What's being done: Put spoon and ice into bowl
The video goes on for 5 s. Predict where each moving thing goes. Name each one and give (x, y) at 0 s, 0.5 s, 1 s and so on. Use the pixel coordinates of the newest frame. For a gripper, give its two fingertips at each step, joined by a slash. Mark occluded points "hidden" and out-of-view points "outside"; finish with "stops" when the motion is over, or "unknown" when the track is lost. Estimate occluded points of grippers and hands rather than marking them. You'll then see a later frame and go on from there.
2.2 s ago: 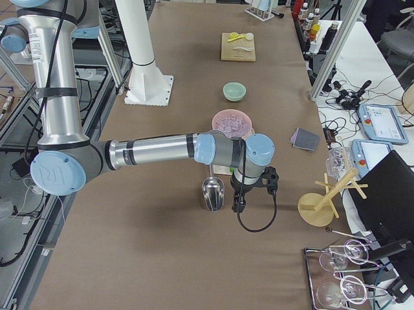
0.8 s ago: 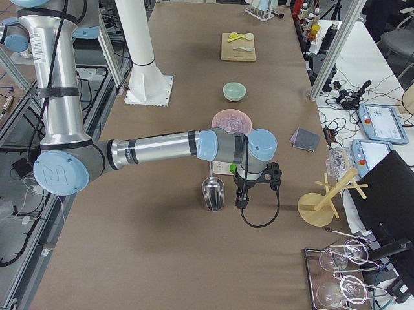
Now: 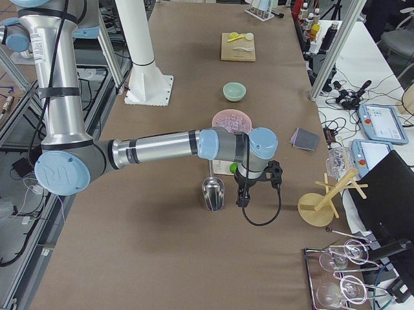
robot's left gripper: outside outside outside (253, 7)/(251, 13) (248, 24)/(248, 31) (243, 38)/(242, 45) (240, 44)/(239, 49) (239, 46)/(238, 50) (239, 48)/(239, 50) (239, 45)/(239, 46) (244, 42)/(243, 43)
robot's right gripper: (238, 181)/(239, 203) (239, 181)/(240, 203) (240, 178)/(241, 200) (244, 172)/(246, 194) (247, 165)/(251, 185) (249, 159)/(254, 179) (248, 150)/(254, 169) (246, 143)/(253, 162) (245, 139)/(252, 158) (246, 133)/(254, 151) (236, 108)/(246, 122)

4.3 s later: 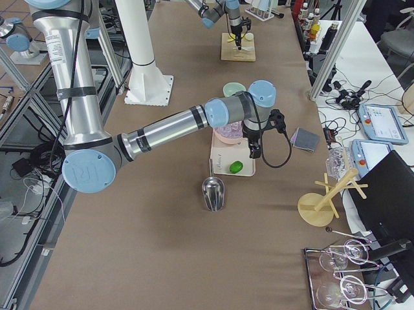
white spoon: (245, 49) (248, 46) (252, 43) stops
robot's left gripper: (239, 48)/(238, 49) (241, 42)/(241, 43) (245, 42)/(245, 43) stops
robot's right gripper: (246, 138)/(252, 156) (241, 117)/(250, 134) (234, 107)/(247, 120) (234, 113)/(247, 124) (227, 118)/(241, 127) (224, 118)/(236, 126) (224, 120)/(234, 126) (225, 121)/(233, 126) (226, 122)/(232, 126) stops

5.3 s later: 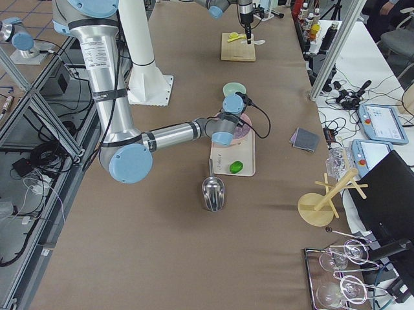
white spoon: (255, 42) (250, 50) hidden (228, 90) (228, 90) (228, 90) hidden hidden hidden hidden hidden
robot's left gripper: (247, 45)/(247, 46) (235, 60)/(236, 61) (229, 75)/(229, 76) (229, 78)/(230, 82) (238, 56)/(239, 62) (250, 40)/(250, 46) (254, 35)/(255, 41) (264, 17)/(265, 23) outside/(257, 0) outside outside
robot's right gripper: (232, 117)/(236, 119) (239, 102)/(242, 105) (246, 89)/(248, 92) (248, 81)/(250, 85) (243, 74)/(245, 77) (240, 75)/(241, 78) (234, 72)/(238, 81) (242, 70)/(246, 84) (252, 98)/(255, 113) (250, 148)/(255, 165) (241, 179)/(242, 200)

